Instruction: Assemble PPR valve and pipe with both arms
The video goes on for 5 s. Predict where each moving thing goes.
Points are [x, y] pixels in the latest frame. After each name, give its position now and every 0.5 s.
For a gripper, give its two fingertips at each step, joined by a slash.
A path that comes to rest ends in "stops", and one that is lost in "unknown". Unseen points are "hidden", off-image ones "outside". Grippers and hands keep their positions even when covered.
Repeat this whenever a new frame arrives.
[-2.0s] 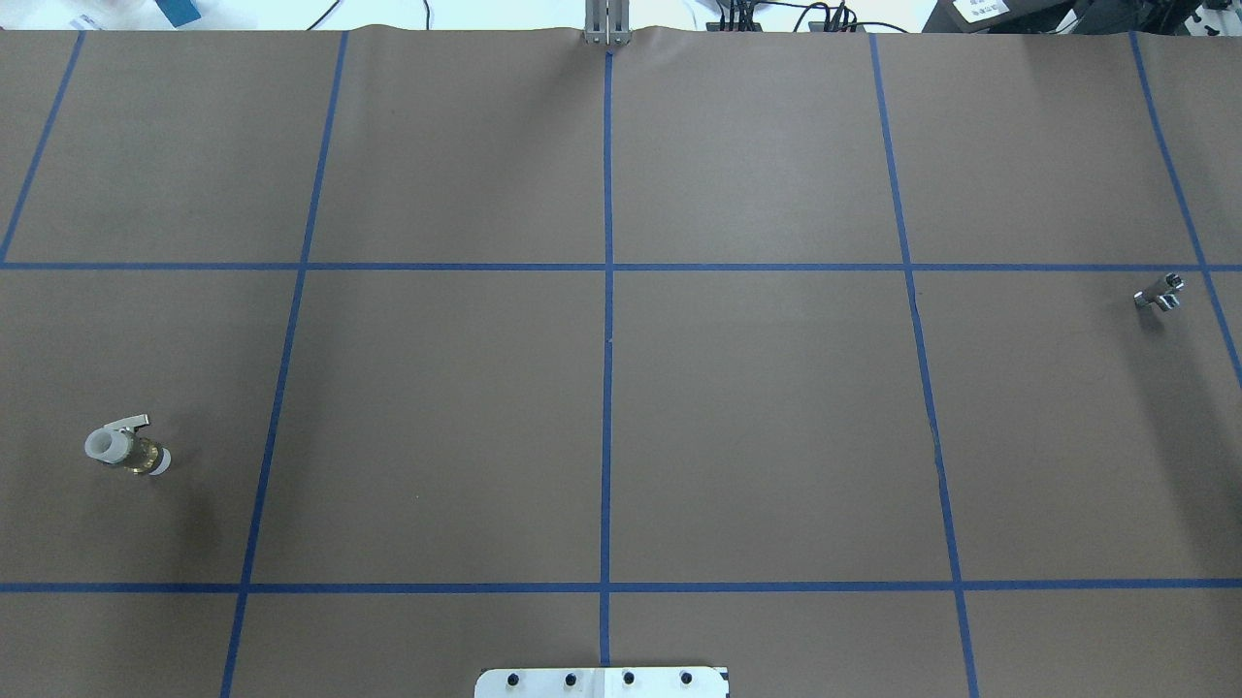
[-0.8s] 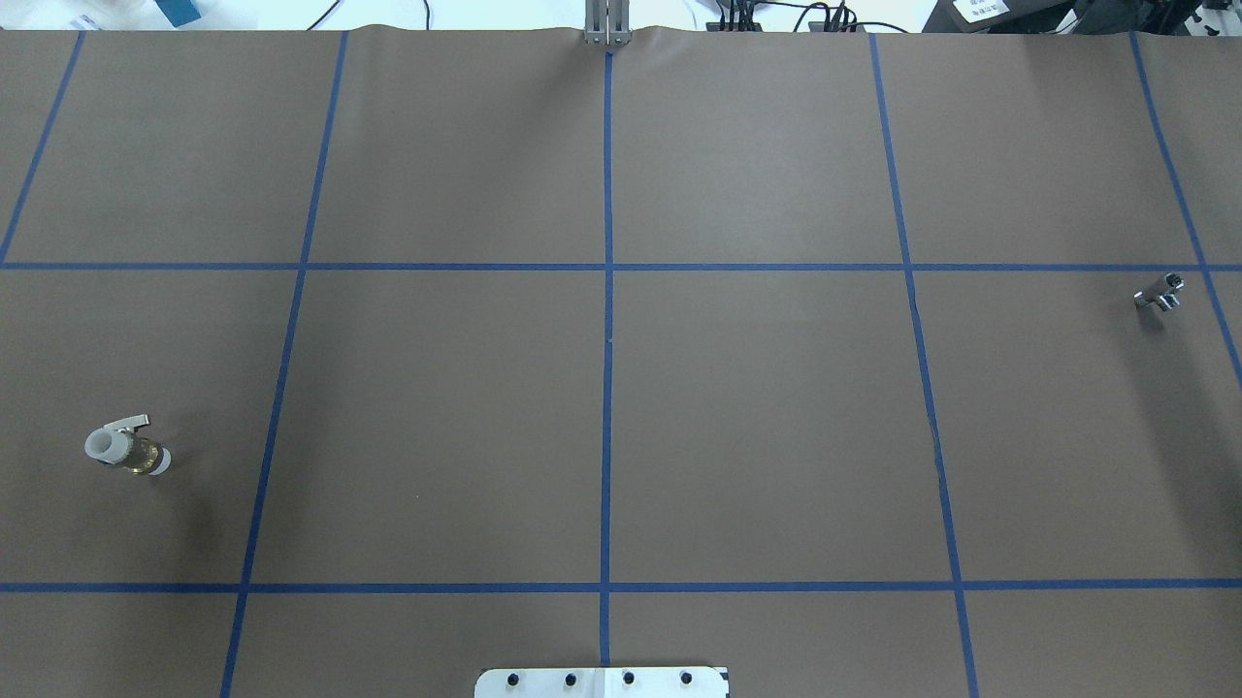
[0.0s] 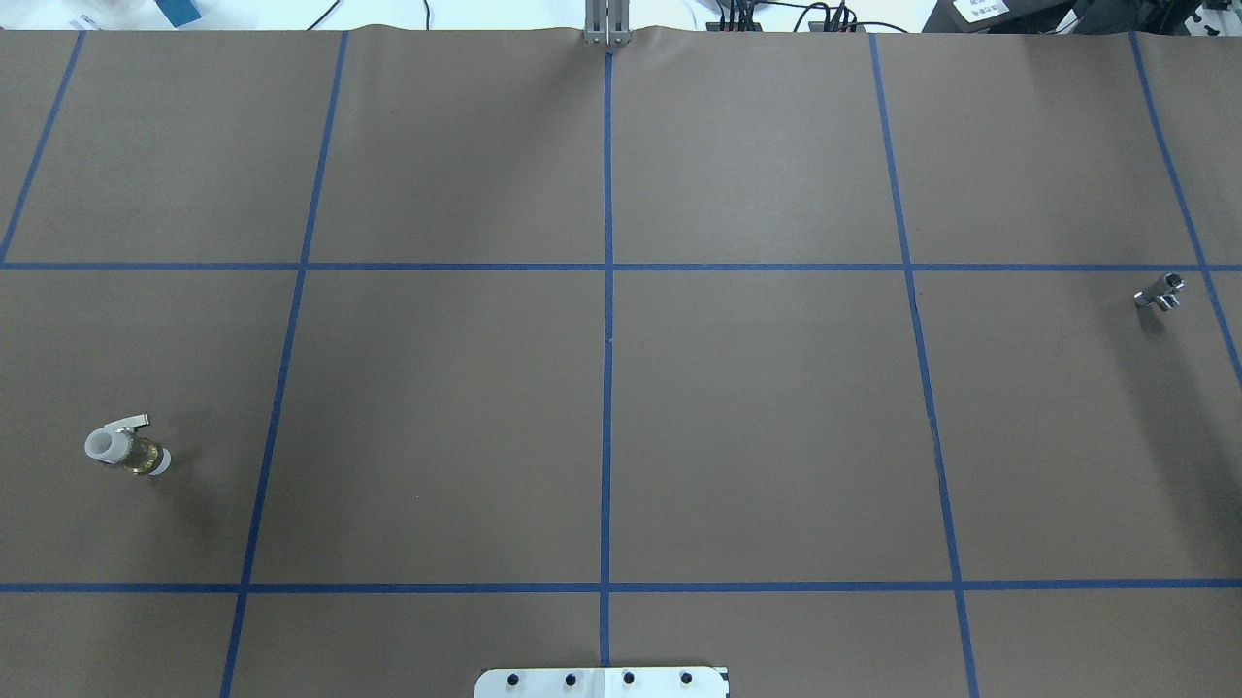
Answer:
robot's left gripper: outside outside/[41, 321] [30, 374]/[121, 363] [52, 403]/[138, 393] [50, 417]/[136, 407] [61, 433]/[146, 424] [67, 441]/[151, 433] [76, 450]/[152, 443] [86, 457]/[145, 452] [89, 458]/[142, 454] [106, 465]/[145, 461]

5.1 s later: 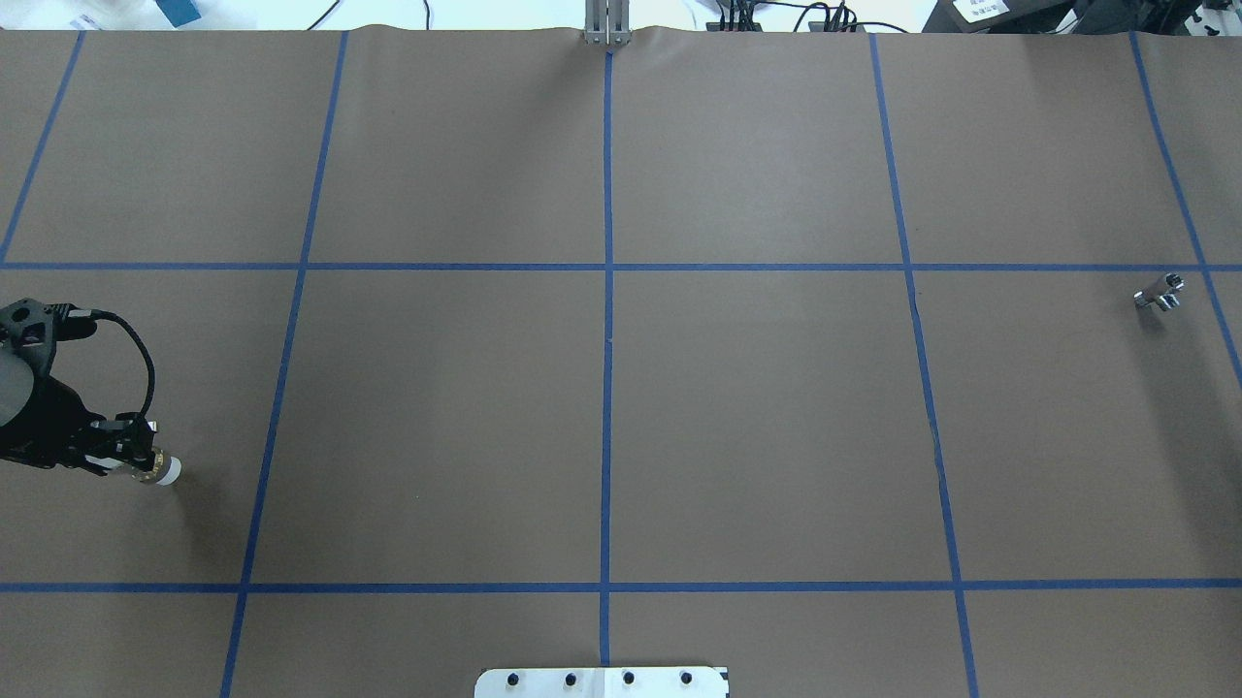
white and brass PPR valve: [138, 458] [204, 431] [362, 361] hidden hidden hidden hidden hidden hidden [613, 343] [613, 343]
robot's left gripper: [109, 466]/[149, 462] [162, 439]/[204, 435] [334, 362]/[379, 360] [502, 303]/[542, 303] [561, 307]/[597, 308] [571, 317]/[606, 321] [577, 326]/[611, 332] [579, 330]/[613, 337] [584, 337]/[619, 344] [581, 337]/[630, 347] [573, 330]/[644, 344]

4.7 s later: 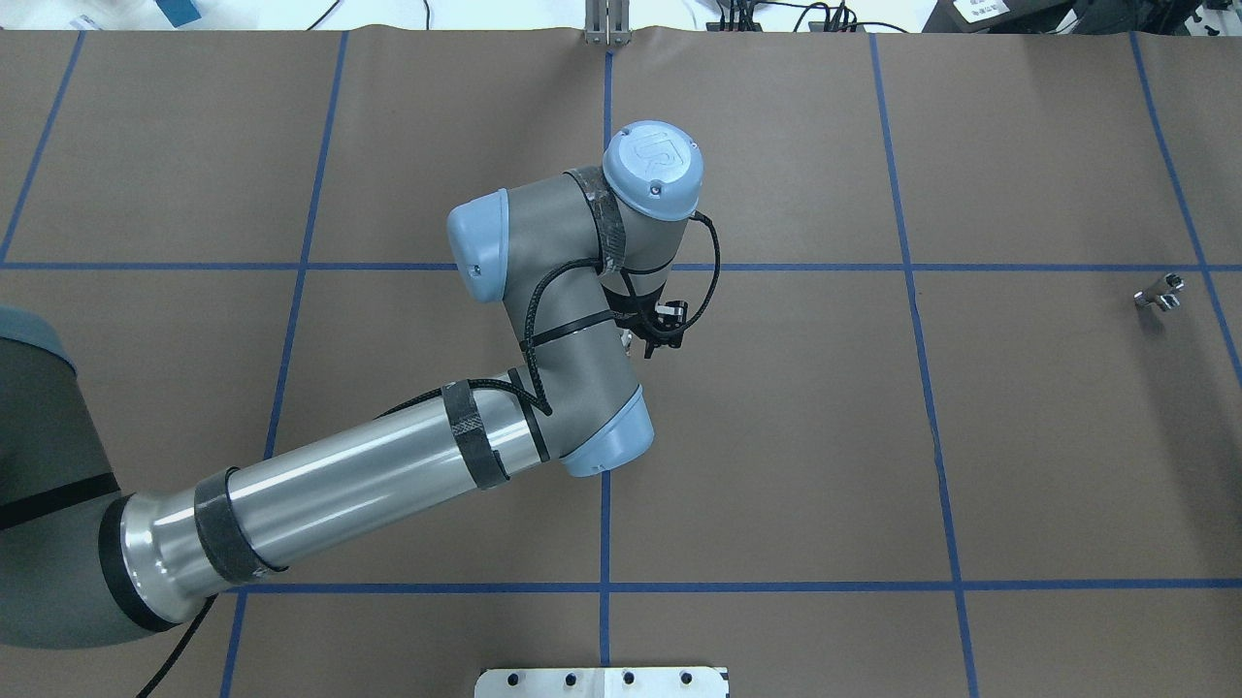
robot's left gripper: [573, 334]/[642, 349] [569, 308]/[641, 321] [445, 208]/[525, 208] [246, 191]/[323, 203] [206, 197]/[283, 211] stops
robot's right gripper: outside outside outside outside [1225, 249]/outside [1170, 263]/[1226, 245] [1156, 285]/[1211, 265] [1150, 296]/[1205, 275] [1141, 298]/[1196, 276] stops

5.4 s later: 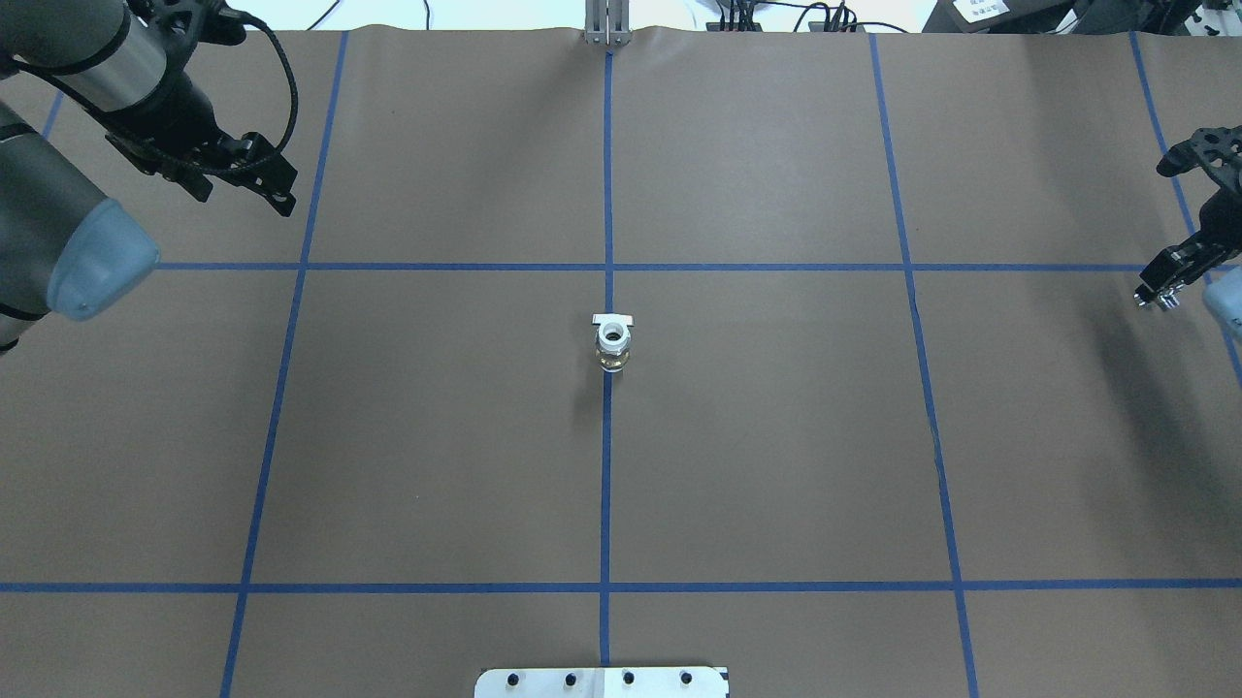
chrome pipe fitting: [1161, 293] [1161, 293] [1161, 293] [1154, 273] [1134, 209] [1114, 144] [968, 120] [799, 170] [628, 234] [605, 264] [613, 285]
robot's left gripper: [212, 196]/[288, 209] [211, 197]/[287, 211] [212, 197]/[288, 211] [213, 196]/[290, 210] [213, 196]/[290, 209] [205, 193]/[281, 208] [134, 187]/[209, 210] [79, 186]/[153, 213] stops
robot's right gripper: [1140, 298]/[1178, 281] [1140, 294]/[1165, 283] [1142, 298]/[1168, 286] [1145, 297]/[1164, 288] [1146, 263]/[1162, 256] [1109, 149]/[1129, 144] [934, 109]/[957, 109] [726, 154]/[751, 160] [610, 226]/[634, 233] [592, 261]/[616, 267] [605, 282]/[628, 287]

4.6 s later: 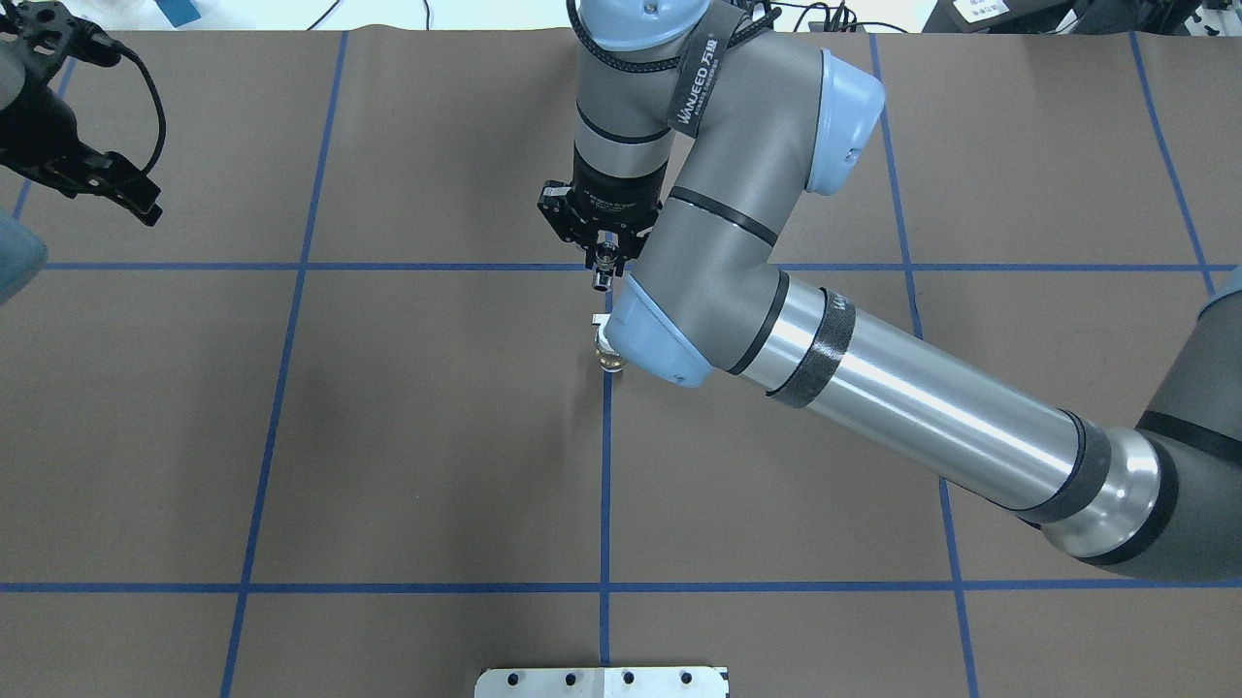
chrome pipe fitting: [603, 268] [614, 287] [611, 299] [608, 310] [609, 315] [609, 320] [610, 324] stops
robot's right gripper: [593, 263]/[617, 269] [605, 285]/[629, 291] [603, 303]/[626, 308] [598, 311]/[621, 316] [600, 316]/[623, 321] [600, 320]/[623, 325] stops

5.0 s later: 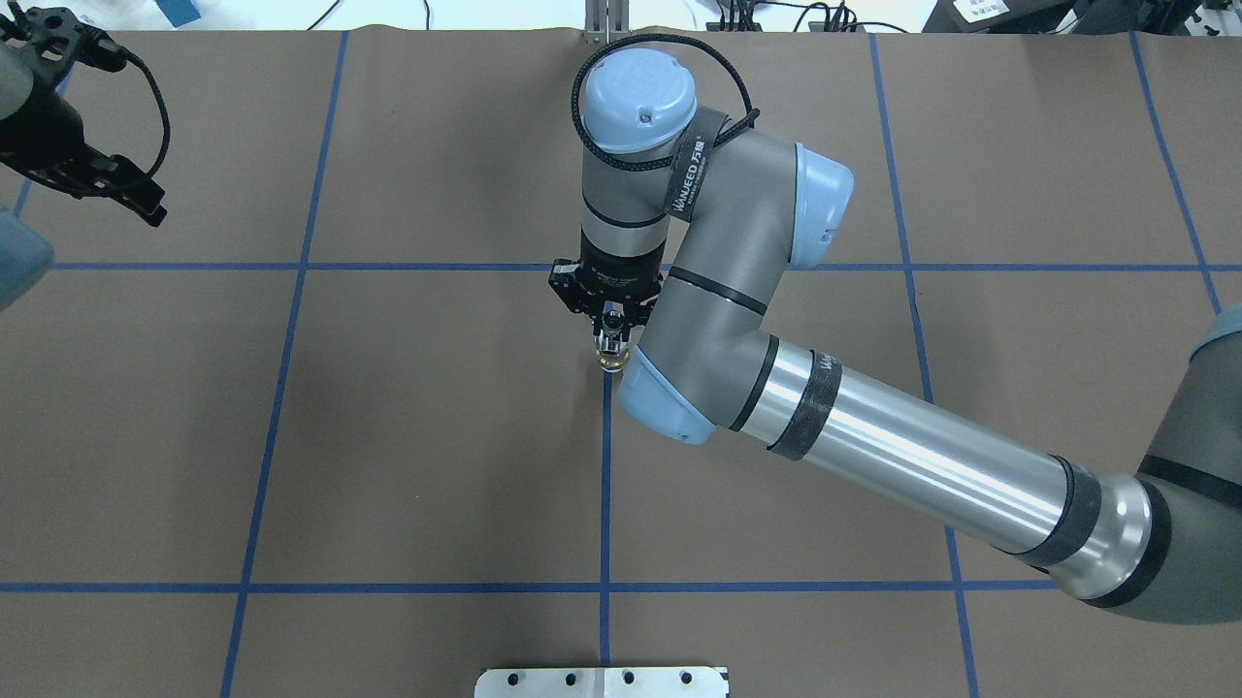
robot's left gripper: [85, 193]/[157, 219] [85, 193]/[157, 220] [85, 193]/[156, 220] [85, 194]/[156, 220] [84, 195]/[156, 221] [84, 195]/[156, 221] [29, 166]/[101, 195] outside outside outside outside
robot's right gripper: [599, 330]/[622, 334] [598, 329]/[621, 334] [598, 329]/[624, 335] [591, 327]/[635, 336] [581, 317]/[634, 328] [573, 247]/[658, 270] [789, 171]/[875, 179] [1106, 168]/[1191, 155] [1236, 224]/outside outside outside

